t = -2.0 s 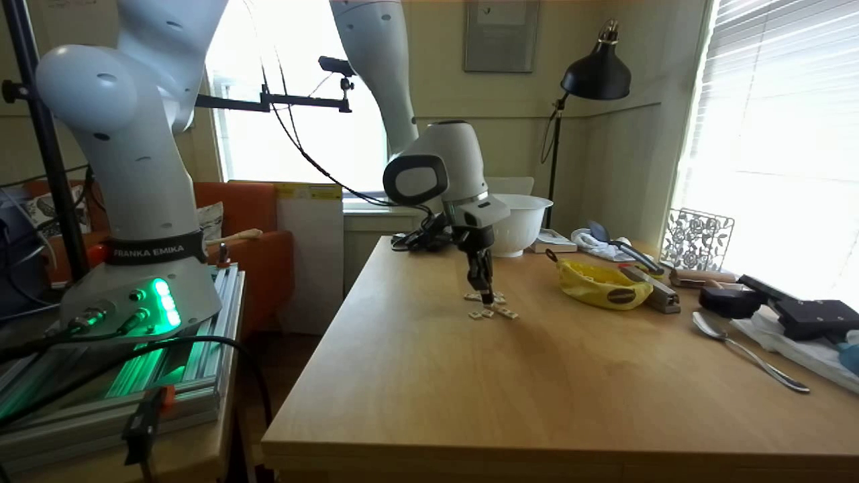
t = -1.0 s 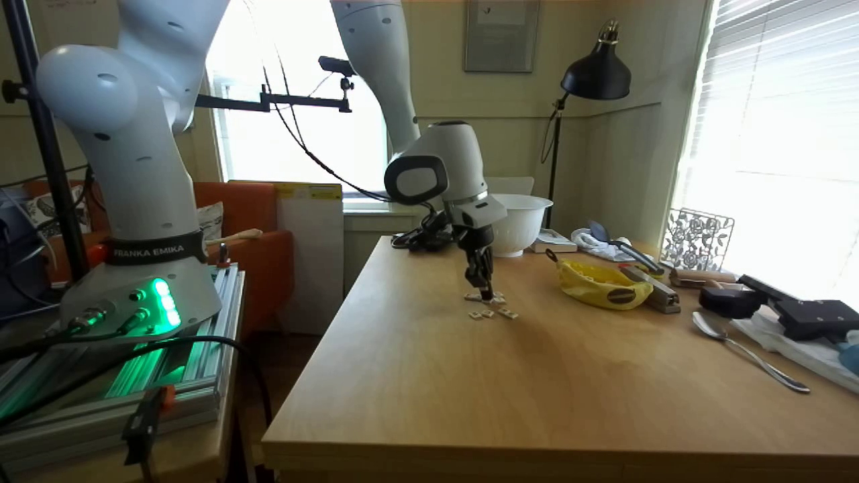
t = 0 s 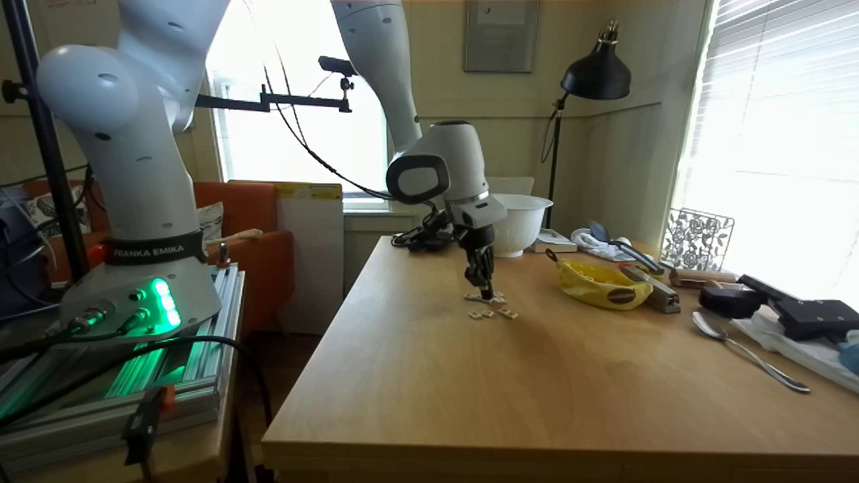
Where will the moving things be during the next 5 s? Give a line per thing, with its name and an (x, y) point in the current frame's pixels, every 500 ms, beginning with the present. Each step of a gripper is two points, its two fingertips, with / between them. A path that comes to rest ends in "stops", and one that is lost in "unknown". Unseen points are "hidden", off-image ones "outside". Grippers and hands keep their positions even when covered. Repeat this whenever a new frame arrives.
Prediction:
small cream letter tile: (499, 299) (499, 299) (499, 299) (499, 299) (500, 300) (504, 304) (513, 314) stops
gripper: (488, 296)/(488, 296) (489, 296)/(489, 296) (492, 289)/(492, 289) (498, 288)/(499, 288) (501, 294)/(501, 294) (504, 299)/(504, 299) (514, 310)/(514, 309) (520, 292)/(520, 292) (506, 284)/(506, 283) (494, 286)/(494, 286) (492, 293)/(492, 293)

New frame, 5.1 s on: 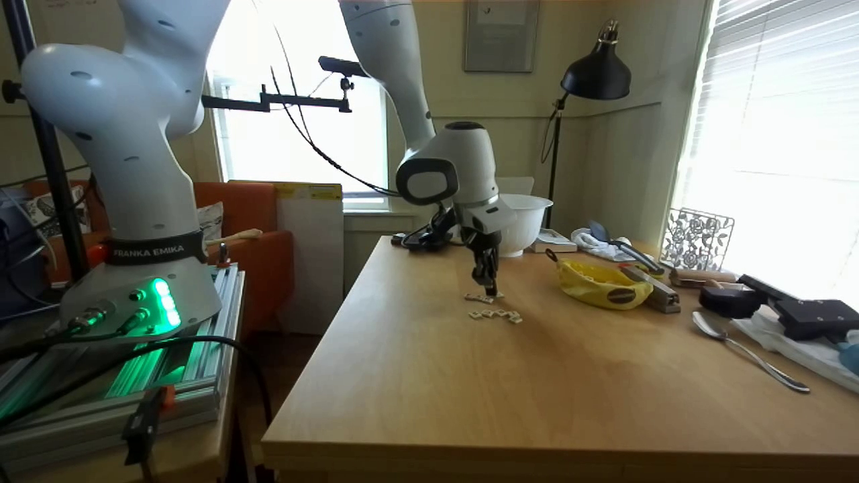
small cream letter tile: (498, 294) (498, 294) (498, 294) (505, 301) (511, 307) (521, 317) stops
gripper: (492, 293)/(492, 293) (495, 290)/(495, 290) (499, 288)/(499, 287) (499, 292)/(499, 292) (512, 303)/(512, 303) (522, 313)/(522, 313) (521, 300)/(521, 299) (503, 282)/(503, 281) (490, 272)/(488, 270) (486, 268)/(472, 256) (487, 257)/(461, 244)

